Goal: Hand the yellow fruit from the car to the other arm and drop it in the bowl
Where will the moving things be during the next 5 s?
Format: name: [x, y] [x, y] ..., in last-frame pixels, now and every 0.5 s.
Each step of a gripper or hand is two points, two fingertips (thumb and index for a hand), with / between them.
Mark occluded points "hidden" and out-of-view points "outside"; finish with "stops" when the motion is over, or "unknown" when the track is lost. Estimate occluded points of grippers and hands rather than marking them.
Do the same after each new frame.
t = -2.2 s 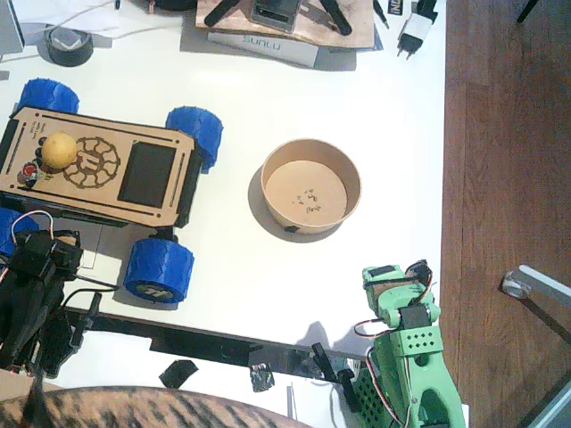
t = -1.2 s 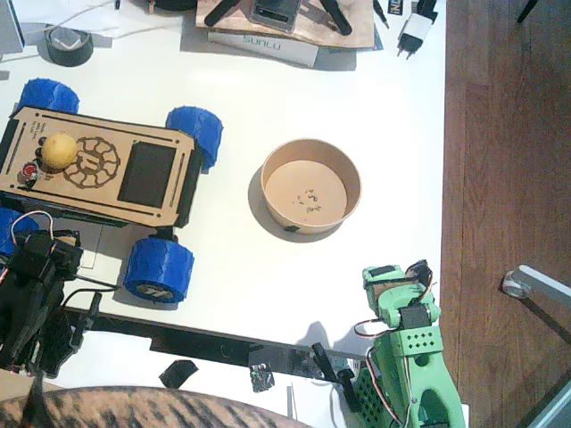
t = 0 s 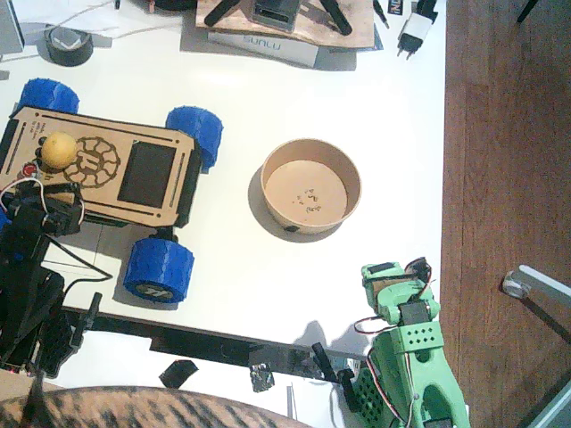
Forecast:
left gripper: [61, 210]/[62, 218] [64, 193]/[66, 202] [55, 185]/[56, 197] [45, 177]/[47, 192] [36, 169]/[37, 187] [32, 141]/[39, 175] [18, 122]/[40, 172] [22, 122]/[43, 172] [37, 108]/[49, 167] [43, 106]/[51, 164] [51, 113]/[54, 168]

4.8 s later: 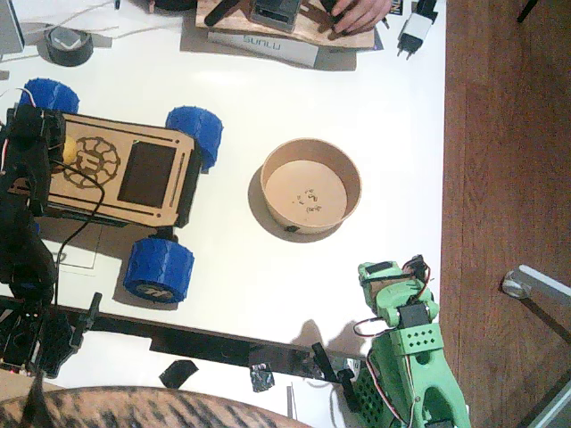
yellow fruit: [59, 151] hidden hidden hidden [68, 162] [80, 160] [92, 192] [122, 228] [169, 259] [216, 290] [215, 294]
black smartphone: [276, 11] [276, 11] [276, 11] [282, 13] [308, 20] [300, 16] [307, 15] [326, 11] [332, 7] [339, 2] hidden
left gripper: [46, 109]/[52, 166] [57, 119]/[56, 170] [61, 132]/[58, 171] [64, 142]/[58, 171] [70, 146]/[63, 175] [80, 145]/[72, 175] [93, 177]/[82, 206] [123, 213]/[113, 242] [170, 243]/[164, 272] [218, 274]/[215, 302] [217, 278]/[215, 306]
right gripper: [361, 273]/[363, 282] [361, 273]/[363, 282] [361, 273]/[363, 282] [361, 273]/[363, 282] [361, 272]/[363, 282] [355, 265]/[358, 282] [334, 246]/[343, 275] [308, 251]/[319, 276] [285, 275]/[293, 284] [263, 299]/[267, 293] [251, 322]/[264, 306]
human hand: [337, 2]/[333, 14] [328, 1]/[328, 10] [299, 0]/[298, 8] [294, 1]/[301, 6] [284, 2]/[323, 4] [279, 0]/[312, 4] [291, 0]/[316, 5] [312, 0]/[330, 6] outside outside outside

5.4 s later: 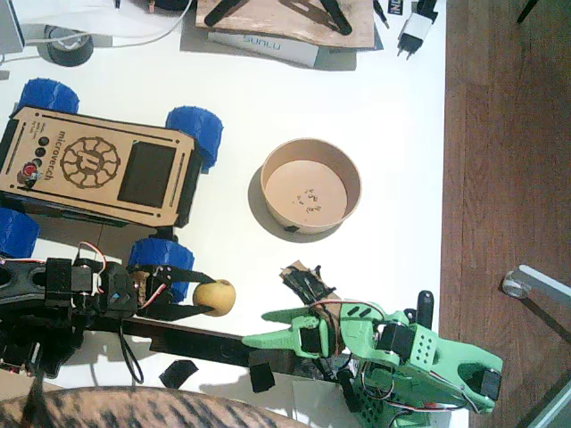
yellow fruit: [214, 298] [216, 297] [219, 295] [220, 293] [220, 284] [220, 289] stops
left gripper: [216, 282]/[214, 309] [216, 281]/[217, 308] [218, 277]/[221, 305] [219, 275]/[222, 303] [217, 267]/[223, 294] [217, 271]/[222, 298] [218, 273]/[221, 300] [218, 273]/[220, 300] [218, 274]/[220, 301] [219, 275]/[221, 302] [211, 257]/[221, 302]
right gripper: [242, 341]/[261, 317] [238, 338]/[259, 313] [231, 336]/[252, 309] [218, 335]/[240, 306] [217, 324]/[239, 294] [225, 297]/[251, 270] [220, 301]/[246, 273] [210, 300]/[236, 272] [207, 295]/[229, 273] [208, 292]/[225, 277] [211, 290]/[226, 278]

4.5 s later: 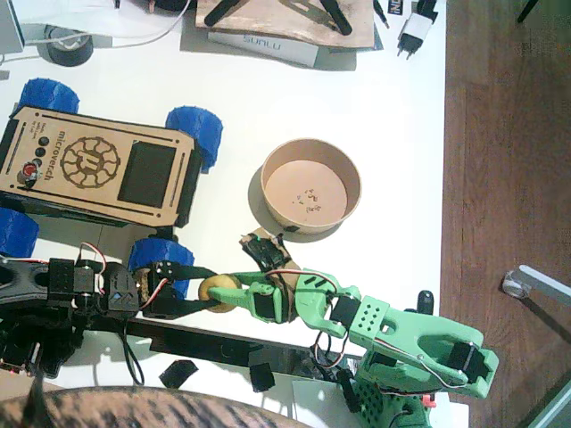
yellow fruit: [219, 292] [222, 291] [224, 290] [237, 271] [266, 223] [275, 185] [277, 161] [297, 152] [318, 157] [325, 160] [302, 169]
left gripper: [219, 275]/[221, 302] [211, 257]/[221, 302] [203, 240]/[221, 302] [181, 221]/[204, 292] [135, 201]/[162, 267] [96, 196]/[117, 257] [81, 203]/[94, 258] [85, 211]/[95, 257] [87, 226]/[95, 259] stops
right gripper: [208, 292]/[225, 277] [211, 290]/[226, 278] [213, 288]/[226, 278] [229, 266]/[240, 262] [264, 214]/[275, 222] [278, 174]/[288, 190] [285, 150]/[291, 170] [308, 140]/[311, 163] [330, 146]/[331, 168] [337, 147]/[337, 169] [336, 130]/[335, 171]

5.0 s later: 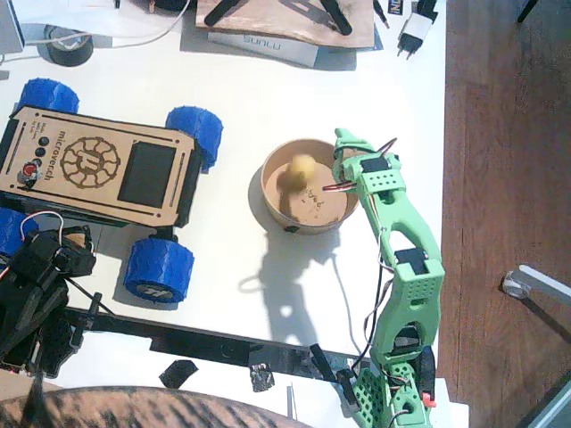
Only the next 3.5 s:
yellow fruit: [302, 169] [288, 162] stops
right gripper: [336, 130]/[335, 171] [331, 132]/[332, 173] [343, 168]/[346, 205] [355, 205]/[360, 237] [362, 236]/[367, 263] [360, 255]/[364, 274] [359, 265]/[362, 278] [358, 270]/[361, 281]

